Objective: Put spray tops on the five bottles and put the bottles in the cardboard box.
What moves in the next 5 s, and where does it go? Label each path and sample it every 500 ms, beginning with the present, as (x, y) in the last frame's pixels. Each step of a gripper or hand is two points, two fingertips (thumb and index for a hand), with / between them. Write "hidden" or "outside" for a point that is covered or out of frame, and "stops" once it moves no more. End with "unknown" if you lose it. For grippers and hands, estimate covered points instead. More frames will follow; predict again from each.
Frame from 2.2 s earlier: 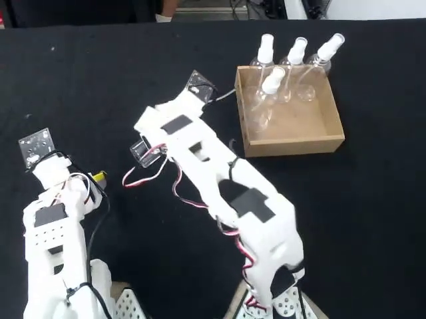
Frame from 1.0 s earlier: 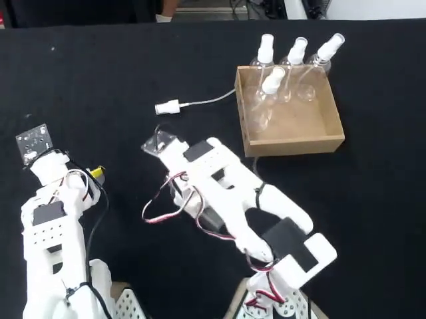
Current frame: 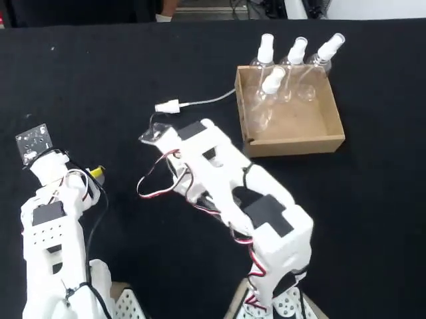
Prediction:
clear plastic bottle: hidden hidden (256, 150) (271, 151) (285, 151) (294, 152) stops
left gripper: (76, 182)/(103, 168) (86, 170)/(116, 160) (99, 155)/(131, 150) (120, 134)/(149, 130) (141, 114)/(167, 110) (154, 102)/(180, 99) (145, 105)/(168, 104) (146, 100)/(167, 100) (156, 102)/(178, 101) (162, 112)/(188, 112) (162, 114)/(188, 111)
right gripper: (181, 184)/(200, 167) (211, 160)/(236, 146) (237, 142)/(268, 132) (253, 146)/(285, 139) (268, 150)/(302, 146) (278, 152)/(312, 150) stops
human hand: outside outside outside outside outside (157, 318)/(164, 311) (124, 318)/(130, 311) (130, 318)/(136, 311) (145, 318)/(152, 307) (141, 315)/(149, 296) (104, 317)/(104, 291)

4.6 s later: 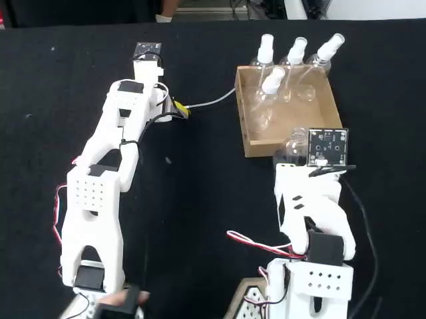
white spray top with tube: (186, 106) (177, 106) (141, 104) (136, 108) (132, 119) (127, 131) (120, 142) (113, 154) (110, 158) (110, 157) (113, 155)
left gripper: (163, 114)/(190, 114) (153, 113)/(178, 109) (115, 108)/(134, 97) (112, 101)/(129, 86) (111, 109)/(127, 92) (109, 118)/(124, 100) (105, 128)/(125, 118) (101, 138)/(125, 136) (100, 141)/(126, 143) (101, 141)/(128, 142) (107, 140)/(130, 140)
human hand: (140, 315)/(148, 294) (84, 317)/(87, 293) (7, 318)/(18, 300) (23, 316)/(20, 292) outside outside outside outside outside outside outside

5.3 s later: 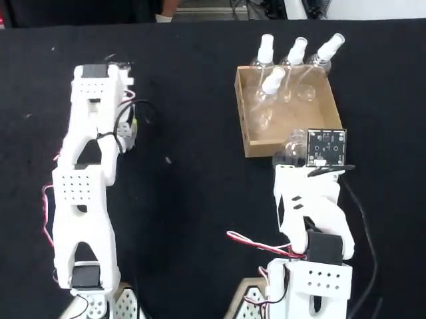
clear plastic bottle: (292, 152) (284, 154) (257, 158) (242, 161) (242, 161) (242, 161) (242, 161) (242, 161) (253, 160) (311, 156) (371, 148)
white spray top with tube: (117, 152) (121, 141) (173, 89) (227, 65) (249, 82) (238, 74) (242, 94) (240, 115) (251, 132) (317, 128) (371, 125)
left gripper: (114, 140)/(133, 138) (122, 123)/(138, 122) (170, 71)/(194, 74) (221, 46)/(251, 53) (244, 61)/(273, 70) (227, 53)/(261, 61) (235, 76)/(263, 86) (229, 92)/(264, 103) (207, 108)/(250, 117) (140, 130)/(177, 125) (86, 148)/(119, 133)
right gripper: (276, 152)/(310, 150) (264, 150)/(303, 150) (237, 152)/(275, 148) (220, 153)/(258, 146) (220, 153)/(258, 146) (220, 153)/(258, 146) (221, 153)/(258, 146) (221, 153)/(258, 146) (232, 150)/(271, 145) (291, 135)/(340, 140) (353, 122)/(401, 135)

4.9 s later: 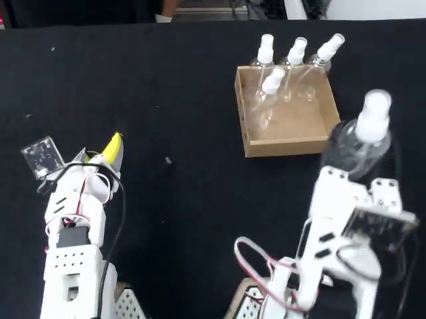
clear plastic bottle: (357, 152) (423, 132) hidden hidden hidden hidden hidden hidden hidden hidden hidden
right gripper: (339, 124)/(395, 136) (412, 116)/(425, 132) (425, 144)/(425, 165) (425, 152)/(425, 173) (425, 159)/(425, 180) (425, 166)/(425, 188) (425, 157)/(425, 179) (425, 155)/(425, 177) (425, 153)/(425, 175) (425, 155)/(425, 177) (425, 158)/(425, 180)

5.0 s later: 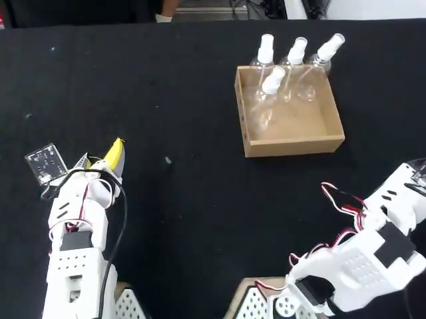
clear plastic bottle: hidden hidden (366, 86) (343, 96) (325, 104) (317, 107) (316, 109) (316, 111) (318, 114) stops
white spray top with tube: hidden hidden (380, 60) (353, 75) (331, 86) (322, 88) (321, 88) (322, 90) (327, 91) stops
right gripper: (425, 158)/(425, 180) (425, 136)/(425, 159) (350, 67)/(392, 76) (330, 75)/(368, 82) (313, 83)/(347, 88) (305, 88)/(336, 92) (303, 90)/(334, 94) (302, 93)/(336, 98) (300, 94)/(347, 103) (301, 102)/(351, 112) (302, 113)/(353, 123)

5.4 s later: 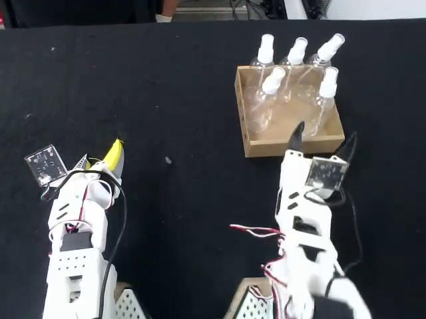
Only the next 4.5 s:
left gripper: (87, 154)/(119, 139) (92, 155)/(104, 150) (102, 168)/(109, 167) (103, 186)/(109, 186) (99, 193)/(105, 193) (98, 201)/(103, 201) (100, 203)/(105, 203) stops
right gripper: (303, 122)/(355, 132) (298, 158)/(315, 161) (302, 186)/(309, 187) (302, 191)/(308, 193) stops

